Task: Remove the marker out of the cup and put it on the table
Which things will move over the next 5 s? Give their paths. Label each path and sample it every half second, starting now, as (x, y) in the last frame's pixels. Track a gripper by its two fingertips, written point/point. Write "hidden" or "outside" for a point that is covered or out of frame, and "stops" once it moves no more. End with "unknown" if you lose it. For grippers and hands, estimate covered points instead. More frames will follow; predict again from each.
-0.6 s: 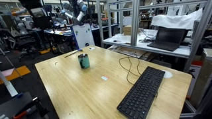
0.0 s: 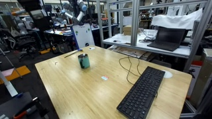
gripper: (46, 29)/(44, 29) (53, 31)/(47, 31) (75, 36)/(62, 37) (84, 37)/(70, 38) (79, 42)/(66, 42) (79, 44)/(66, 44) (79, 44)/(66, 44) (79, 44)/(66, 44) (79, 44)/(66, 44) (79, 43)/(67, 43) (83, 46)/(73, 46)

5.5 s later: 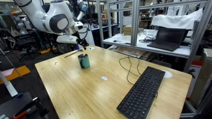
black and white marker: (84, 60) (84, 60) (84, 60) (84, 60) (84, 60) (84, 60) (84, 59) (87, 51) (94, 54) (85, 69) (83, 75)
gripper: (85, 49)/(76, 48) (87, 51)/(79, 50) (84, 53)/(80, 52) (85, 56)/(80, 55) (86, 56)/(83, 56) (84, 56)/(82, 56) (85, 53)/(83, 53) (89, 43)/(87, 43) (97, 48)/(95, 47) (88, 66)/(86, 65) (88, 71)/(85, 69)

